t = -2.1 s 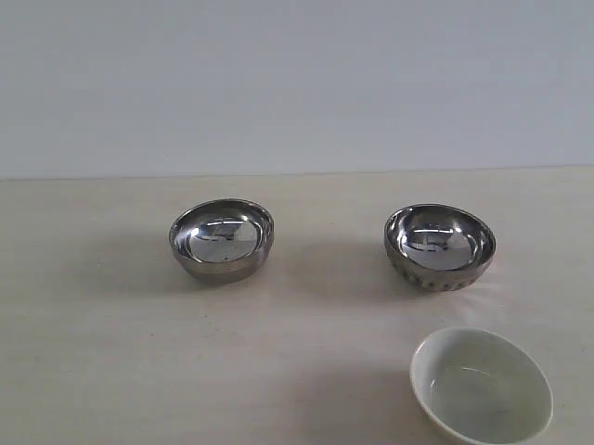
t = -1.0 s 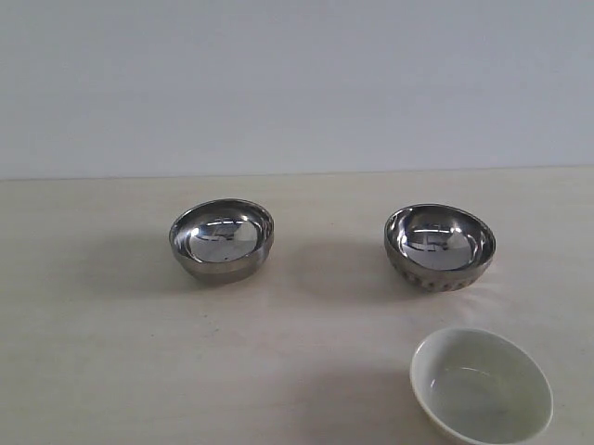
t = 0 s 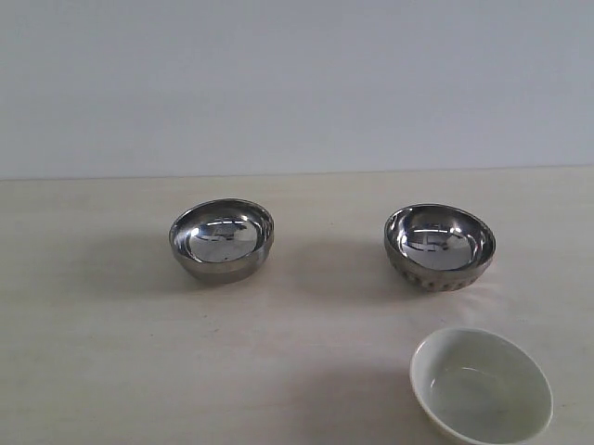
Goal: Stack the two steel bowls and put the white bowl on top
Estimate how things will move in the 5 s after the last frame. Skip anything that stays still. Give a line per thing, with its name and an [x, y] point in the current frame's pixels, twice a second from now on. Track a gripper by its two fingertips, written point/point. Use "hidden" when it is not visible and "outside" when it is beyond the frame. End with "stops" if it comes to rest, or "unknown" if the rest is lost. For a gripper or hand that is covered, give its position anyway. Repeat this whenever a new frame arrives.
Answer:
smooth steel bowl: [222, 241] [222, 241] [222, 241] [222, 241] [224, 239] [228, 237] [256, 278] [294, 338] [303, 356] [301, 361] [301, 370]
robot's left gripper: outside [52, 205]/[60, 204] [107, 213]/[167, 216] [154, 238]/[209, 241] [185, 249]/[204, 247] [202, 244]/[212, 242] [216, 255]/[227, 255] [273, 316]/[285, 319] [268, 336]/[280, 339] [269, 341]/[281, 343] [269, 345]/[281, 347]

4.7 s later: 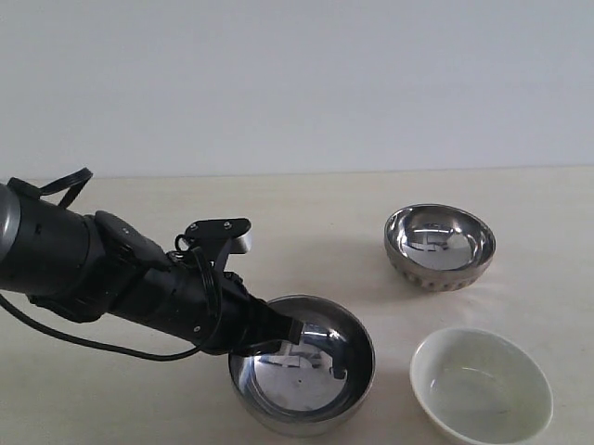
robot's left gripper: [269, 342]/[281, 344] [261, 343]/[289, 348] [260, 339]/[292, 345] [265, 251]/[283, 256] [236, 180]/[240, 181] [139, 116]/[143, 116] outside outside stops

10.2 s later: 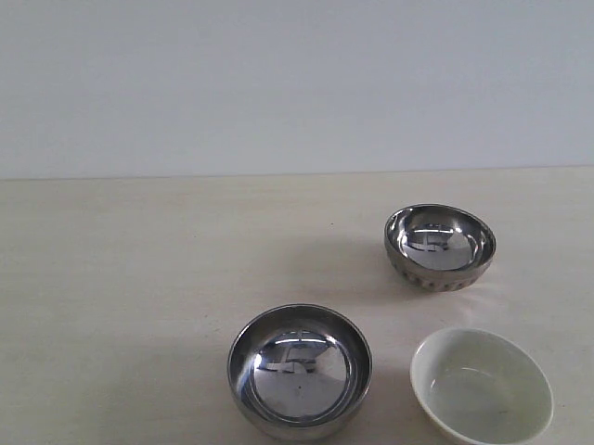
dimpled steel bowl: [440, 248] [440, 248] [440, 248] [440, 248] [440, 248] [440, 248] [440, 248] [440, 248] [440, 248] [432, 244] [428, 231]
robot's right gripper: outside outside outside outside outside outside [570, 104]/outside [492, 220]/[549, 224] [463, 245]/[513, 249] [458, 246]/[467, 246] [467, 220]/[474, 221]

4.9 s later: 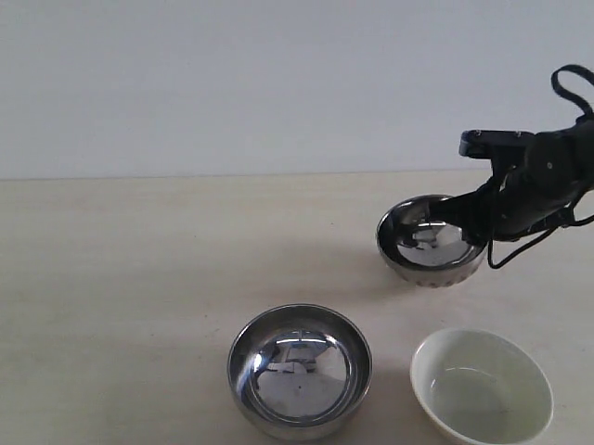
smooth steel bowl: [300, 373] [300, 373] [300, 373] [300, 373] [292, 373] [286, 377] [285, 378] [285, 378] [285, 378] [285, 378] [295, 378]
dimpled steel bowl: [432, 241] [414, 192] [351, 236] [306, 301] [298, 335] [288, 364] [285, 370] [285, 370] [285, 370] [285, 370] [295, 368]
robot's right gripper: [466, 234]/[473, 234] [444, 188]/[451, 189] [365, 223]/[371, 223] [323, 278]/[328, 277] [328, 314]/[333, 312] [311, 327]/[325, 320] [302, 298]/[326, 287] [240, 354]/[241, 354] [239, 393]/[239, 393] [266, 396]/[266, 396] [293, 395]/[293, 395]

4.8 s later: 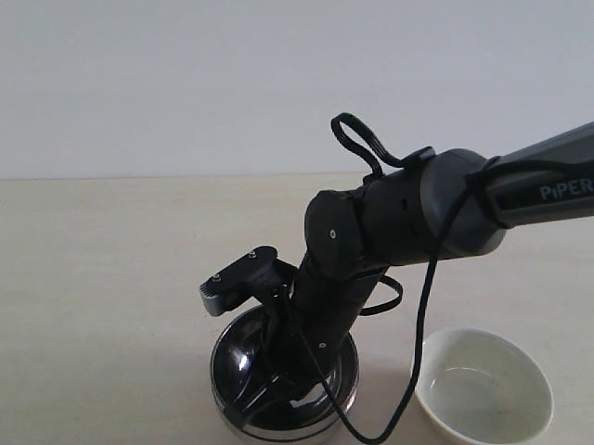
smooth steel bowl: [285, 378] [310, 376] [323, 375] stops
dimpled steel bowl: [285, 370] [310, 366] [323, 364] stops
white bowl: [481, 387] [481, 387] [481, 387] [481, 387] [481, 387] [469, 373] [441, 337] [412, 302] [373, 300] [329, 340] [323, 351]
robot's right gripper: [271, 402]/[271, 402] [318, 390]/[318, 390] [337, 297]/[337, 297] [532, 274]/[532, 274] [516, 347]/[557, 337] [494, 381]/[526, 376] [503, 367]/[505, 367] [490, 278]/[490, 278] [375, 302]/[375, 302] [358, 325]/[359, 325] [344, 321]/[366, 315]

